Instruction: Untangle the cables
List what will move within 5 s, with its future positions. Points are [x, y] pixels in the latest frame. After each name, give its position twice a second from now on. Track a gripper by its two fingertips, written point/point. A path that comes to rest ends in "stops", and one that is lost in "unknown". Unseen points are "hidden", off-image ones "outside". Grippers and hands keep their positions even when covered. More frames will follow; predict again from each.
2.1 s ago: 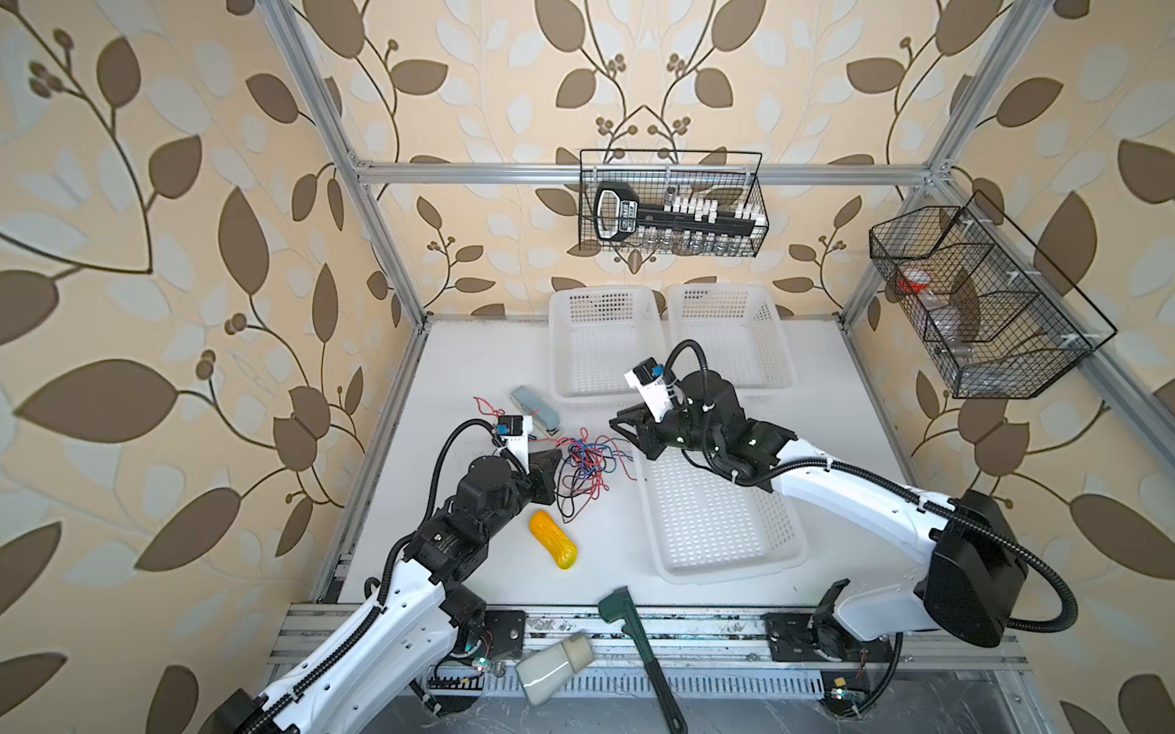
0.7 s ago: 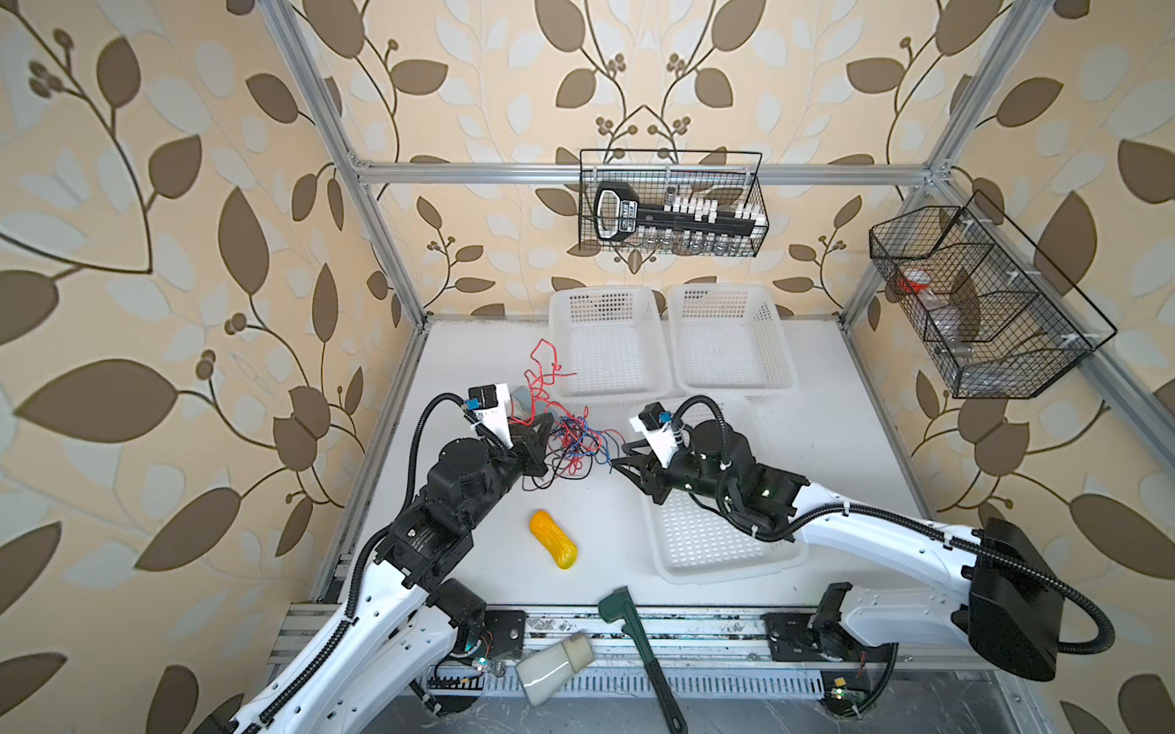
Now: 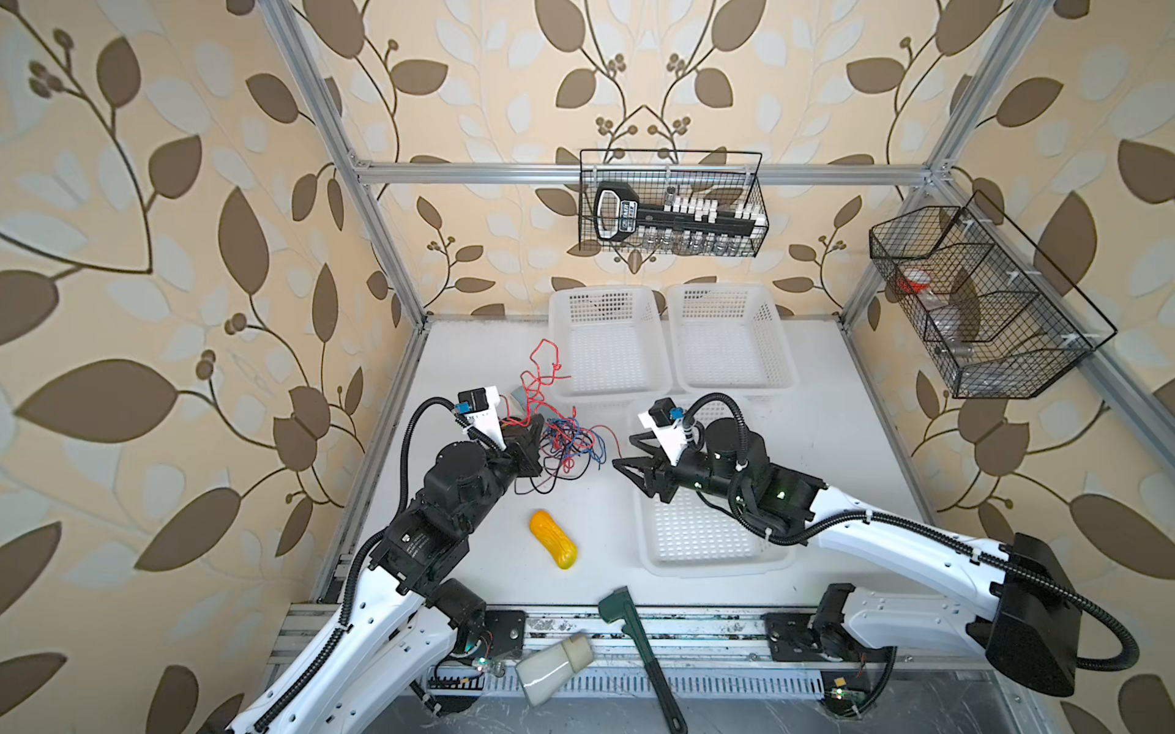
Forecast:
tangled red and blue cables: [558, 422] [567, 430] [566, 436] [566, 444] [566, 449] [567, 453] [562, 453] [552, 455] [553, 463] stops
black cable: [549, 461] [558, 468] [559, 474] [555, 478] [561, 463] [570, 443] [570, 430] [561, 440] [562, 454] stops
black cable: [560, 451] [568, 458] [568, 463] [564, 467] [569, 456] [575, 442] [575, 432] [573, 433] [580, 439] stops
robot's left gripper: [540, 415]/[541, 415] [554, 425]/[554, 425] [552, 434]/[553, 434] [553, 438]/[553, 438] [541, 435]/[541, 435] [521, 432]/[558, 431] [545, 431]/[584, 436] [549, 434]/[561, 436] [551, 445]/[558, 447] [566, 449]/[573, 452] [564, 446]/[570, 449]
robot's right gripper: [614, 462]/[629, 442] [617, 468]/[633, 453] [611, 454]/[612, 452] [601, 463]/[601, 463] [589, 442]/[589, 442] [590, 418]/[590, 418] [570, 427]/[570, 427] [568, 427]/[568, 427] [601, 444]/[611, 428] [609, 430]/[624, 414] [604, 410]/[604, 410]

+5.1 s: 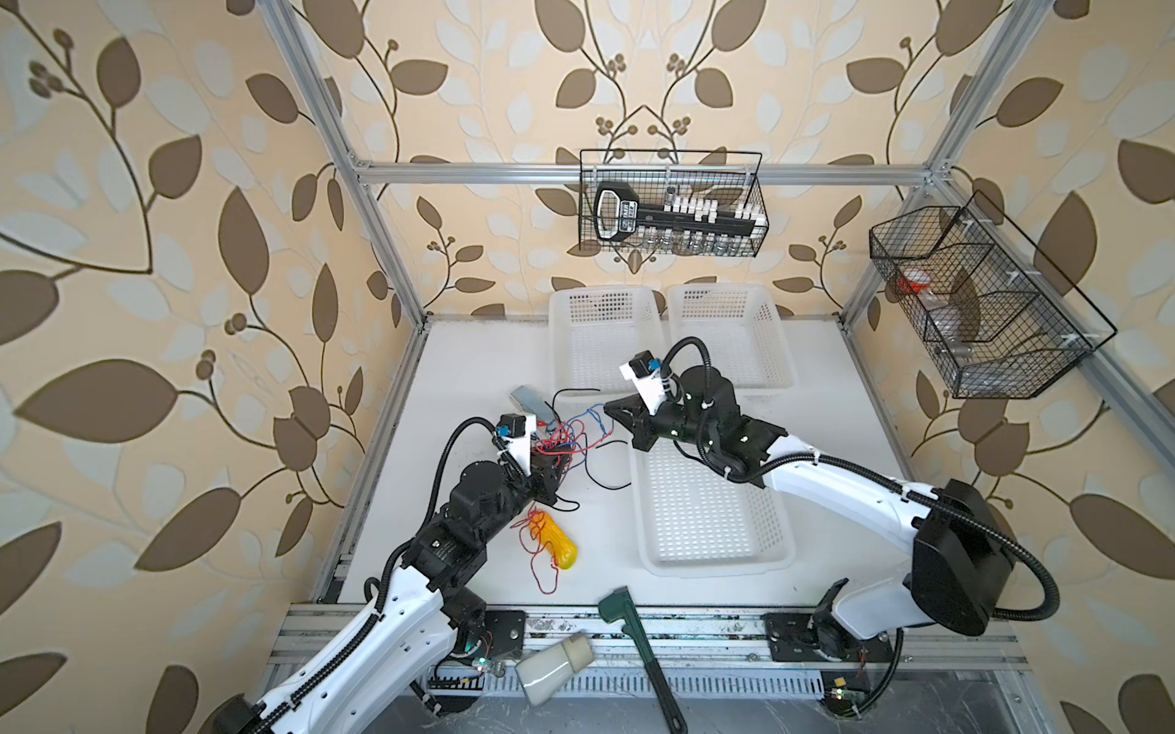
tangled red and blue cables: [560, 464] [564, 448] [617, 406] [597, 432] [587, 442] [580, 450] [578, 456] stops
black cable: [569, 453] [575, 444] [621, 413] [602, 436] [597, 447] [595, 455] stops
black cable: [586, 440] [589, 428] [630, 398] [607, 420] [601, 430] [599, 437] stops
robot's left gripper: [561, 443]/[567, 446] [553, 438]/[567, 443] [538, 447]/[547, 448] [543, 436]/[583, 447] [574, 437]/[596, 447] [583, 445]/[584, 445] [581, 451]/[582, 452] stops
robot's right gripper: [607, 406]/[607, 406] [644, 383]/[644, 383] [674, 357]/[674, 357] [634, 383]/[634, 383] [617, 393]/[617, 393] [622, 383]/[622, 383] [601, 392]/[608, 385] [586, 411]/[595, 404] [572, 417]/[580, 411] [574, 415]/[574, 415] [585, 399]/[591, 395]

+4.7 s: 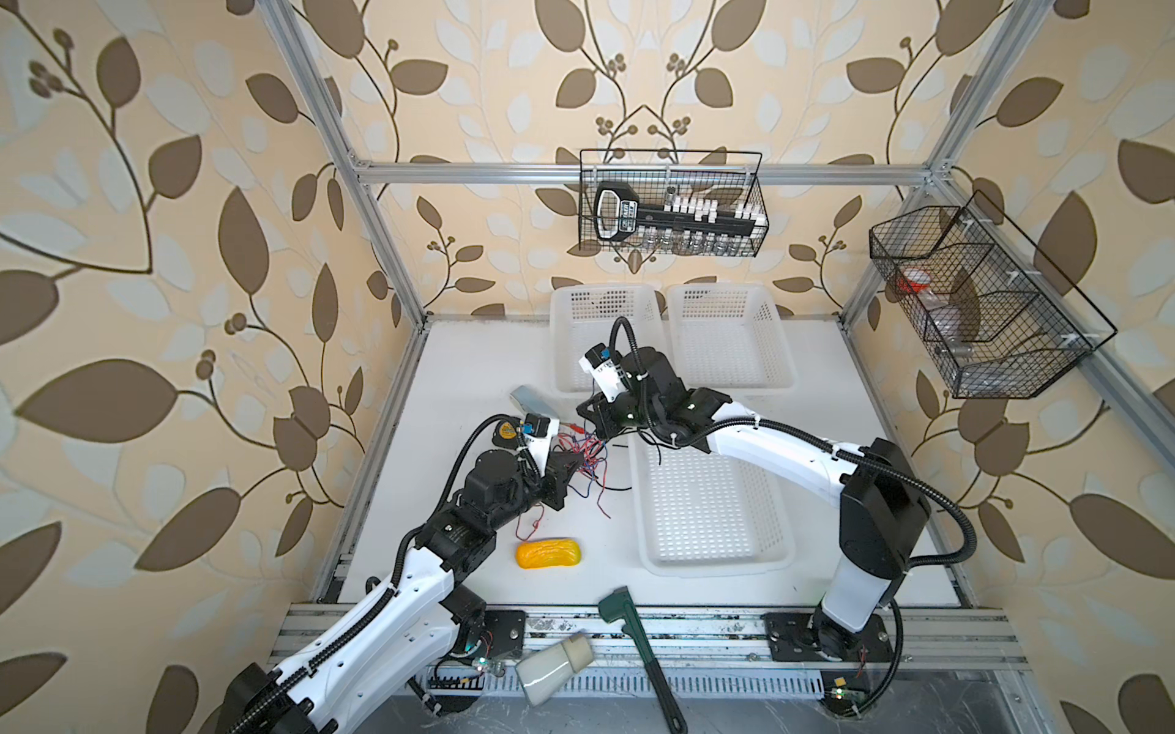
black cable: [600, 440] [599, 440] [597, 440] [593, 440] [585, 440] [579, 441] [581, 443] [583, 439] stops
robot's left gripper: [580, 454]/[581, 455] [578, 454]/[579, 455] [578, 453]/[579, 454] [571, 448]/[573, 449] [566, 446]/[568, 446] [544, 451]/[546, 451] [551, 458]/[553, 458] [557, 442]/[558, 442] [562, 441]/[564, 441] [560, 437]/[562, 438] [544, 446]/[546, 446]
robot's right gripper: [579, 410]/[579, 410] [582, 404]/[594, 397] [571, 418]/[577, 415] [600, 406]/[600, 406] [638, 401]/[638, 401] [708, 359]/[708, 359] [660, 374]/[661, 373] [602, 445]/[606, 441] [587, 445]/[593, 439] [581, 435]/[581, 434] [584, 442]/[584, 442]

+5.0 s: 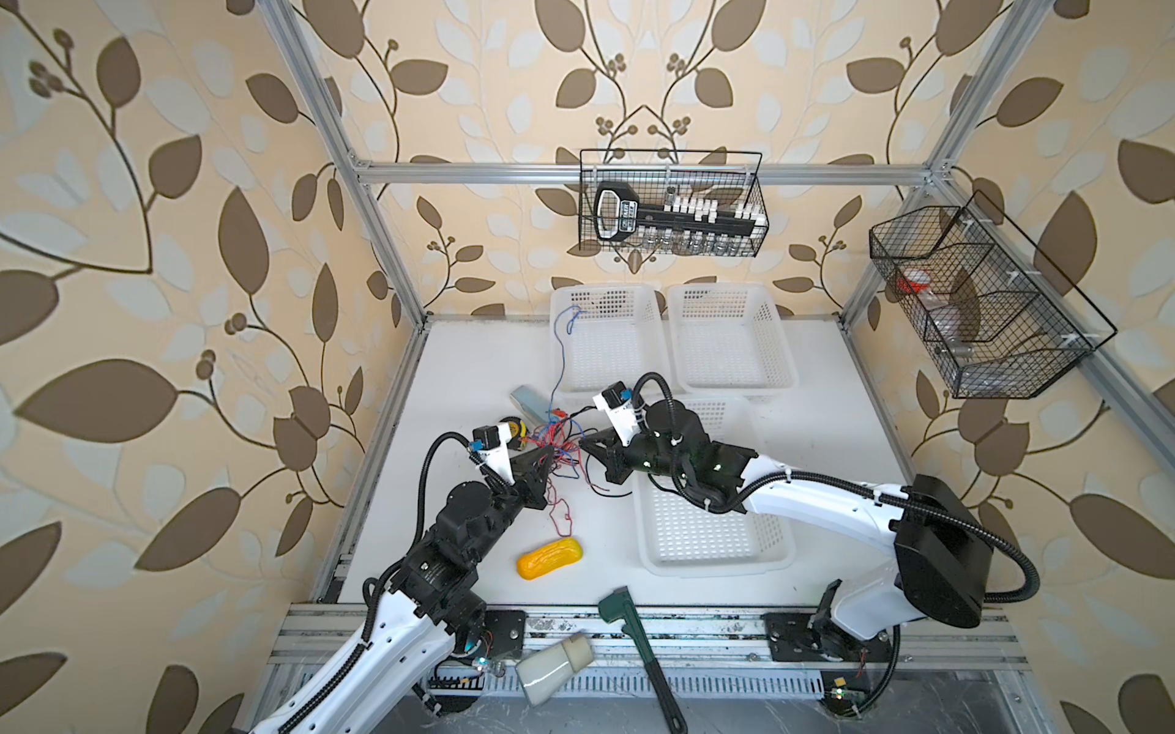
tangled red and blue cables: [558, 444] [597, 448] [587, 450] [574, 439] [573, 434] [580, 430] [579, 428] [571, 428] [552, 426] [528, 417] [508, 420]
black cable: [589, 461] [602, 446] [599, 453] [589, 483] [577, 495] [572, 491] [567, 517] stops
black cable: [576, 433] [595, 422] [591, 420] [578, 418] [578, 425] [582, 422] [583, 421] [578, 422] [567, 426] [543, 422] [524, 423]
robot's left gripper: [546, 446]/[548, 446] [501, 446]/[513, 444] [494, 447]/[529, 442] [520, 437]/[555, 444] [531, 441]/[558, 448] [524, 443]/[552, 450] [533, 442]/[562, 447] [540, 437]/[577, 443] [540, 425]/[541, 425] [509, 410]/[510, 410] [482, 416]/[483, 416]
robot's right gripper: [583, 441]/[583, 441] [630, 435]/[630, 435] [615, 434]/[615, 434] [603, 395]/[603, 395] [597, 393]/[597, 393] [607, 386]/[607, 386] [610, 380]/[610, 380] [595, 390]/[595, 390] [590, 396]/[590, 396] [606, 447]/[618, 431] [574, 535]/[581, 514]

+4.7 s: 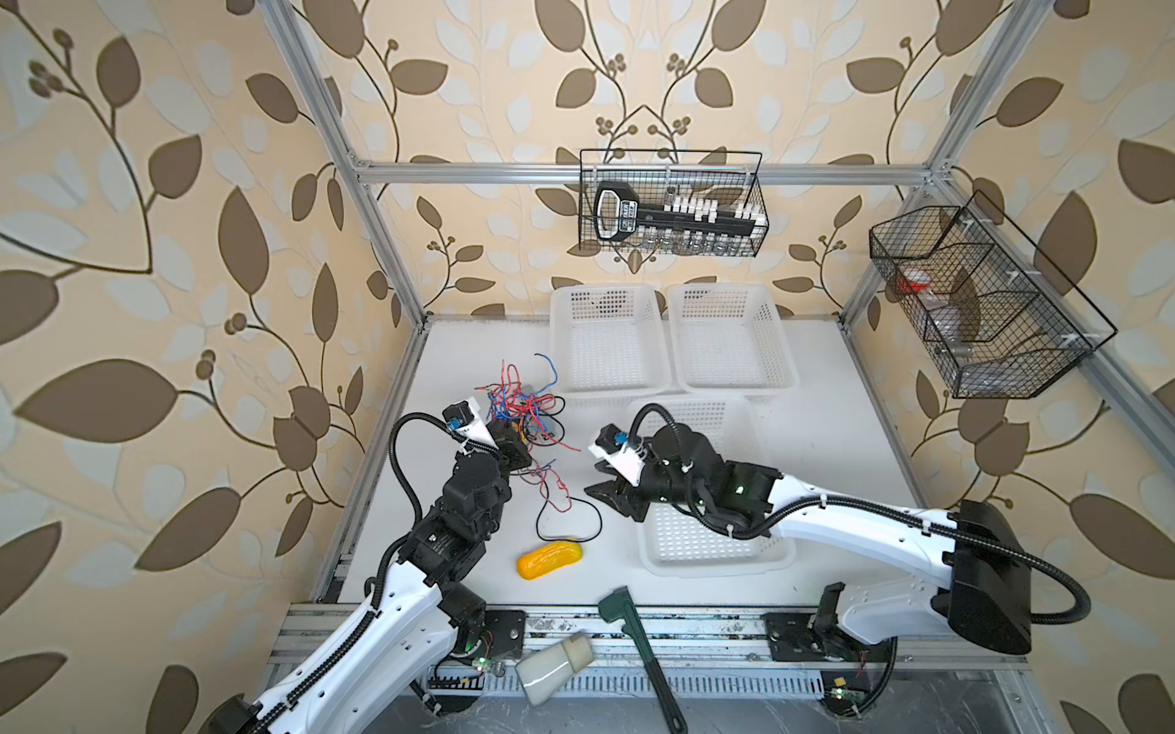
tangled red and blue cables: [521, 417] [498, 422] [483, 426] [481, 426] [482, 427] [481, 428] [493, 429] [503, 432] [520, 435] [538, 438] [556, 440]
black cable: [567, 517] [563, 519] [560, 519] [560, 519] [559, 519] [552, 500] [590, 463] [705, 389] [717, 402] [699, 440] [681, 477]
black cable: [536, 420] [515, 425] [502, 428] [500, 428] [501, 429] [500, 429] [507, 432] [516, 437] [533, 441] [552, 443] [571, 446]
robot's left gripper: [506, 412]/[507, 412] [471, 420]/[472, 420] [466, 423]/[467, 422] [466, 423]/[466, 423] [467, 425]/[468, 425] [467, 425]/[468, 425] [473, 427]/[474, 427] [484, 429]/[485, 429] [500, 426]/[501, 426] [534, 420]/[535, 420] [548, 420]/[549, 420]
robot's right gripper: [586, 491]/[596, 471] [575, 545]/[582, 525] [561, 548]/[567, 530] [556, 546]/[559, 537] [555, 544]/[555, 544] [551, 515]/[551, 515] [618, 436]/[618, 436] [735, 367]/[735, 367] [735, 386]/[735, 386] [706, 442]/[706, 442] [678, 451]/[697, 442]

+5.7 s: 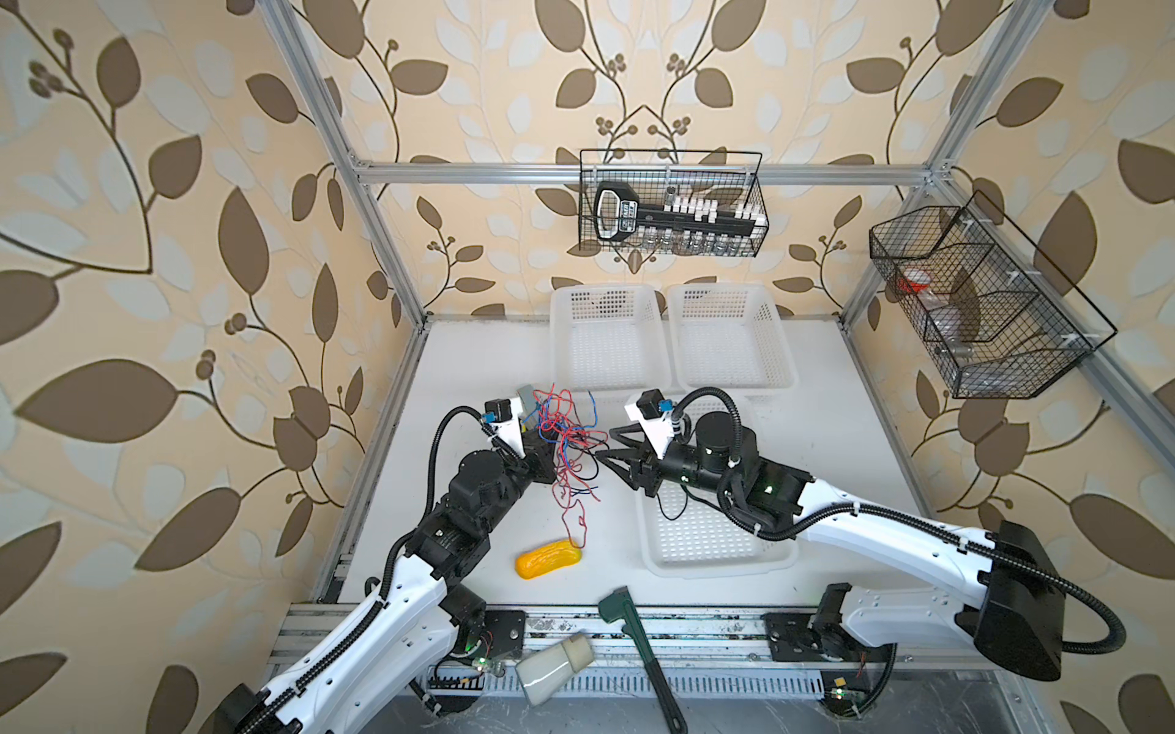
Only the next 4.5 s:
tangled red and blue cables: [564, 444] [562, 442] [544, 440] [532, 440] [531, 438] [531, 437] [531, 437] [541, 435] [559, 440] [580, 446]
black cable: [578, 451] [576, 451] [602, 418] [651, 397] [691, 393] [725, 393] [780, 389] [725, 422] [699, 458] [683, 495]
robot's left gripper: [557, 424]/[557, 424] [554, 424]/[555, 425] [521, 437]/[522, 437] [508, 442]/[509, 442] [508, 442]/[509, 442] [509, 442]/[510, 442] [511, 442]/[512, 442] [520, 441]/[521, 441] [546, 435]/[546, 435] [564, 441]/[565, 441]
robot's right gripper: [597, 455]/[609, 436] [599, 441]/[599, 441] [670, 394]/[670, 394] [735, 379]/[735, 379] [774, 375]/[774, 375] [797, 373]/[797, 373] [831, 372]/[831, 372] [741, 403]/[741, 403] [723, 444]/[726, 444] [694, 433]/[714, 426]

